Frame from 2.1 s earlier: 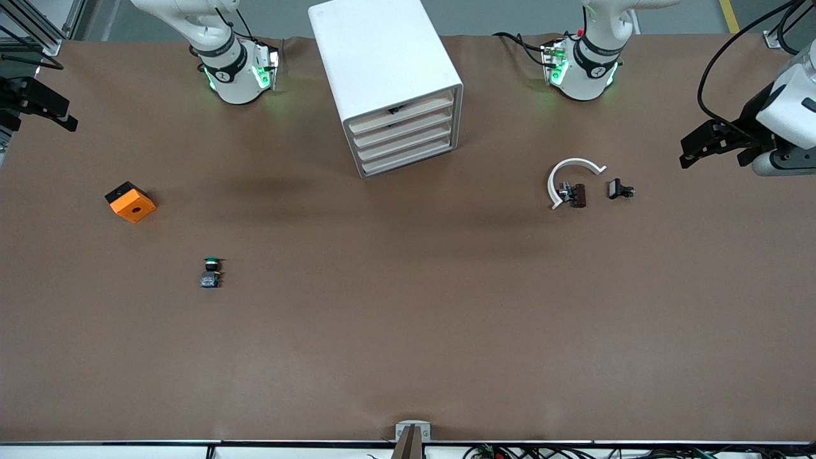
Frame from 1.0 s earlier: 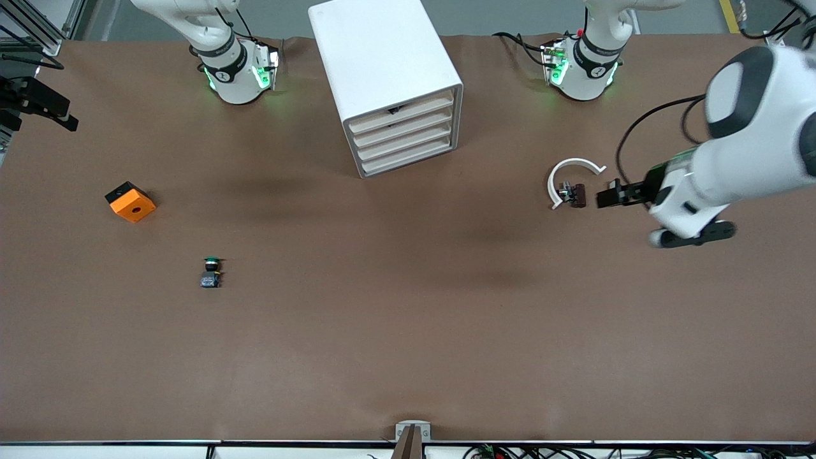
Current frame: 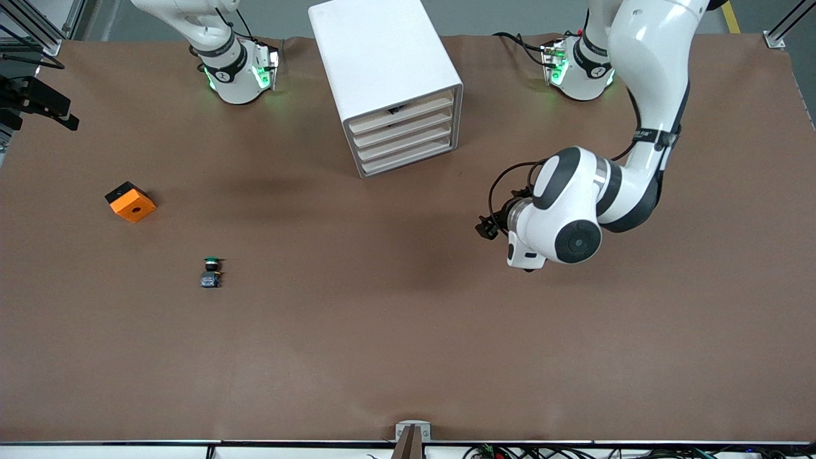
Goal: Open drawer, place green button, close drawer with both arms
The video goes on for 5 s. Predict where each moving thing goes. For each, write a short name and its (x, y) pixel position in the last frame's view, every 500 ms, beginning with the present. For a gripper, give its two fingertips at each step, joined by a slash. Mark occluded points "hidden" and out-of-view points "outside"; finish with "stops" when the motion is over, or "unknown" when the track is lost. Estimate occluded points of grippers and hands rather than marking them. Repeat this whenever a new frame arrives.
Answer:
white drawer: (398, 122) (398, 122) (398, 122) (398, 122) (398, 122) (398, 122) (399, 125) (403, 134) (408, 145) (412, 155) (413, 158)
robot's left gripper: (482, 219)/(511, 195) (463, 219)/(479, 189) (442, 211)/(445, 180) (428, 186)/(430, 158) (409, 162)/(409, 139) (411, 151)/(410, 135) (409, 142)/(409, 138) (415, 153)/(415, 149) (423, 171)/(423, 167) (428, 194)/(428, 182) (444, 238)/(445, 207)
robot's right gripper: (23, 125)/(76, 126) (21, 126)/(74, 126) (62, 169)/(109, 169) (78, 212)/(123, 211) (130, 243)/(168, 246) (165, 266)/(200, 268) (186, 274)/(219, 277) (189, 274)/(221, 277) (191, 275)/(223, 278) (205, 277)/(219, 279) (205, 271)/(219, 274)

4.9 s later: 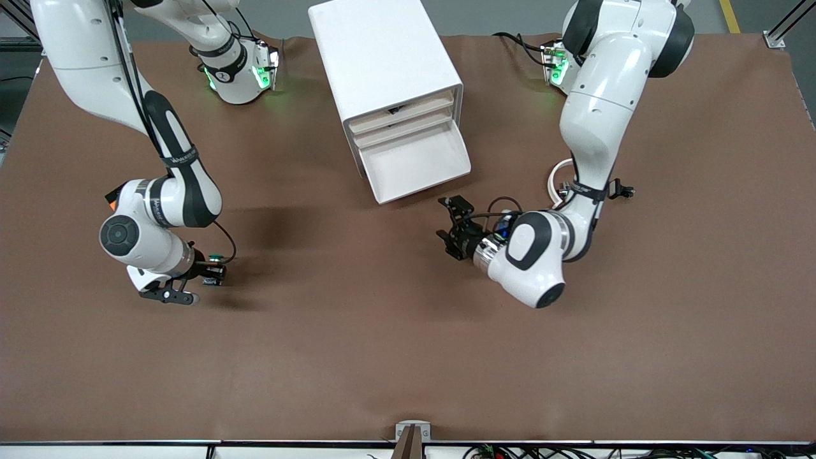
green button: (214, 269) (241, 242) (314, 207) (359, 182) (390, 172) (406, 171) (412, 172) stops
robot's left gripper: (438, 230)/(440, 201) (485, 269)/(486, 233) (530, 272)/(544, 234) (575, 260)/(606, 229) (592, 252)/(629, 227) (587, 251)/(624, 227) (586, 251)/(623, 227) (579, 250)/(617, 228) (522, 257)/(561, 244) (492, 254)/(531, 249) (460, 244)/(497, 244)
robot's right gripper: (206, 274)/(220, 276) (230, 246)/(245, 251) (306, 208)/(320, 215) (352, 180)/(367, 184) (378, 172)/(392, 177) (393, 171)/(406, 176) (398, 170)/(412, 176) (406, 176)/(419, 182) (403, 175)/(423, 185) (399, 175)/(429, 190) (357, 190)/(393, 204)

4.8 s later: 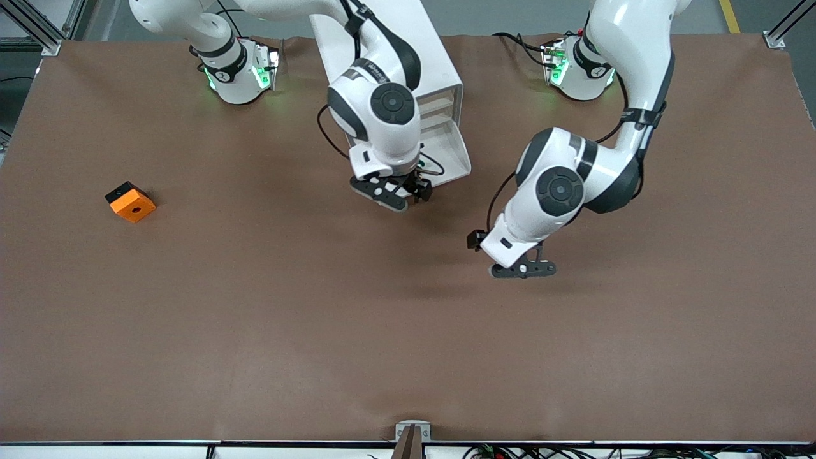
green button: (414, 175) (414, 175) (414, 175) (413, 174) (407, 165) (398, 148) (394, 141) stops
white drawer: (413, 158) (413, 158) (413, 158) (412, 157) (409, 148) (402, 132) (399, 124) stops
robot's left gripper: (477, 248)/(514, 246) (442, 239)/(477, 241) (436, 226)/(470, 224) (417, 207)/(450, 202) (403, 192)/(435, 188) (392, 170)/(423, 167) (388, 160)/(419, 156) (387, 159)/(417, 154) (411, 211)/(442, 200) (463, 245)/(495, 231) (513, 270)/(549, 255)
robot's right gripper: (384, 182)/(417, 197) (305, 198)/(345, 209) (169, 214)/(214, 213) (81, 203)/(128, 198) (61, 192)/(112, 188) (14, 175)/(69, 174) (5, 162)/(62, 160) (20, 144)/(74, 141) (18, 133)/(72, 130) stops

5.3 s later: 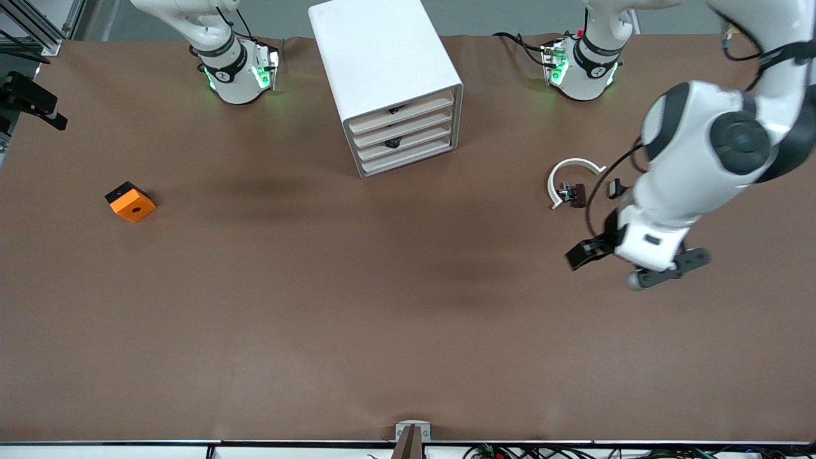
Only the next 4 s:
robot's left gripper: (572, 266)/(611, 251) (647, 237)/(692, 223) (704, 190)/(760, 186) (704, 155)/(760, 151) (709, 152)/(765, 149) (704, 147)/(760, 144) (705, 145)/(761, 143) (701, 146)/(757, 145) (695, 145)/(751, 145)

